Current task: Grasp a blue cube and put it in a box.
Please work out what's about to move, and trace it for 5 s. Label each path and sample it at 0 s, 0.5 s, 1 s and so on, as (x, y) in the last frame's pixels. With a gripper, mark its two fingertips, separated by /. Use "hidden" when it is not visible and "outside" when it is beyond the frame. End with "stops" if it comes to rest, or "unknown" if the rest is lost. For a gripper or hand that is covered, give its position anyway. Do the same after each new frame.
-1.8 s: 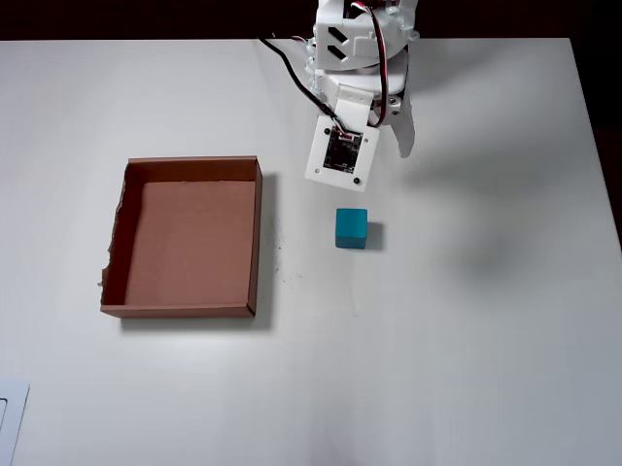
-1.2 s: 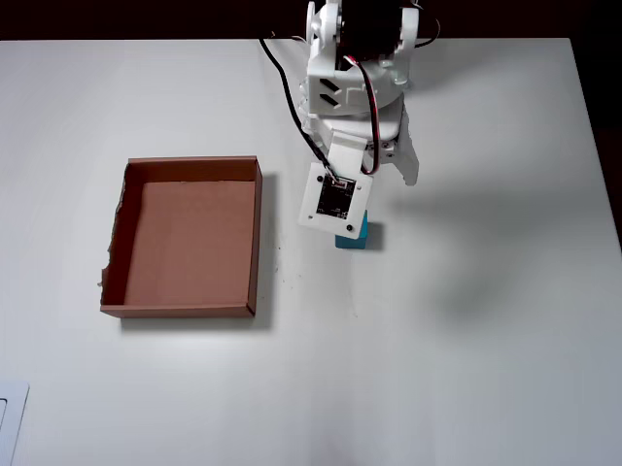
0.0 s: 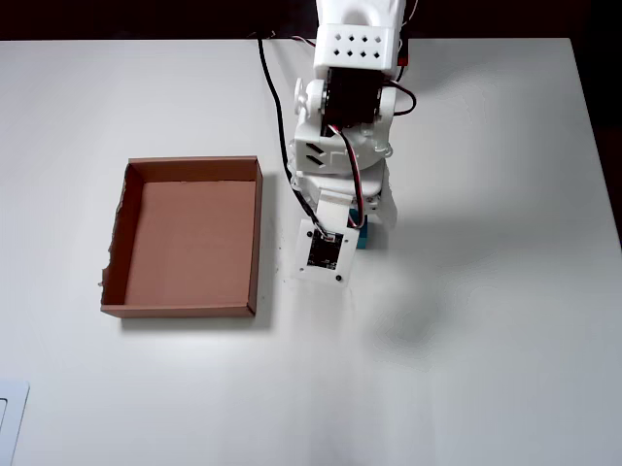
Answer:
blue cube: (351, 228) (351, 228) (351, 228) (351, 228) (351, 228) (350, 229) (350, 229) (350, 229) (350, 229) (348, 228) (338, 224)
gripper: (335, 228)/(358, 244) (333, 230)/(354, 244) (336, 232)/(354, 244) (342, 231)/(353, 239) (343, 231)/(348, 234) (340, 228)/(345, 231) (339, 228)/(348, 234) (336, 232)/(347, 240) (339, 230)/(346, 235) (340, 229)/(344, 232) (338, 224)/(341, 227)

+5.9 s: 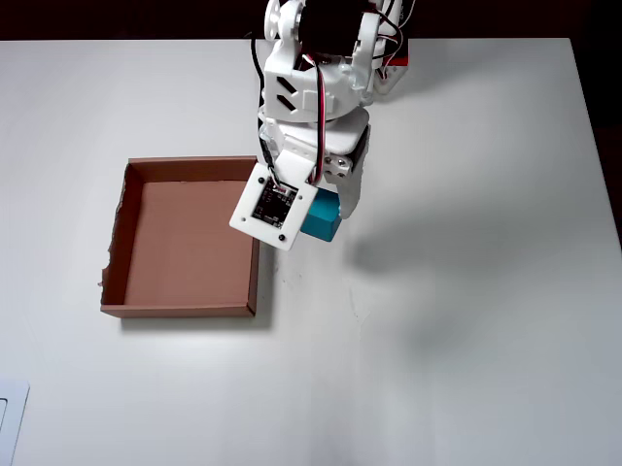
blue cube: (321, 216) (268, 211) (216, 207) (186, 208) (190, 217) (193, 224) stops
gripper: (311, 210)/(314, 212) (215, 179)/(216, 182) (182, 174)/(182, 177) (184, 211)/(184, 215) (189, 221)/(188, 225) (194, 218)/(192, 243) (190, 212)/(187, 244) (176, 189)/(172, 215) (182, 166)/(181, 187) (215, 142)/(217, 162) (235, 127)/(239, 144)

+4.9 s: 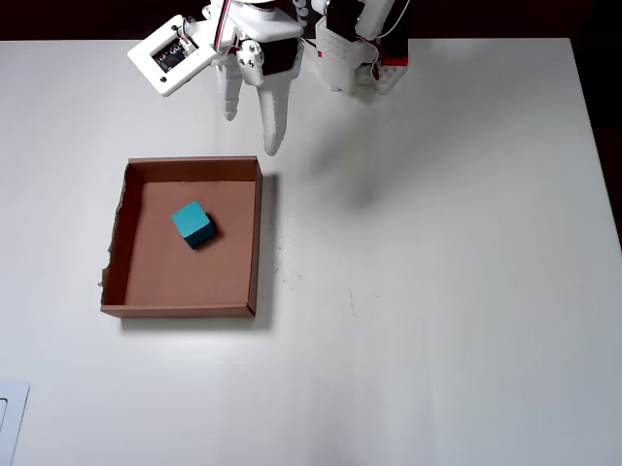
gripper: (232, 130)/(236, 148) (252, 121)/(257, 135) (256, 111)/(262, 123) (259, 114)/(266, 126) (271, 130)/(279, 142) (318, 145)/(333, 156) (346, 159)/(362, 167) (355, 153)/(371, 160) (355, 146)/(371, 154) stops

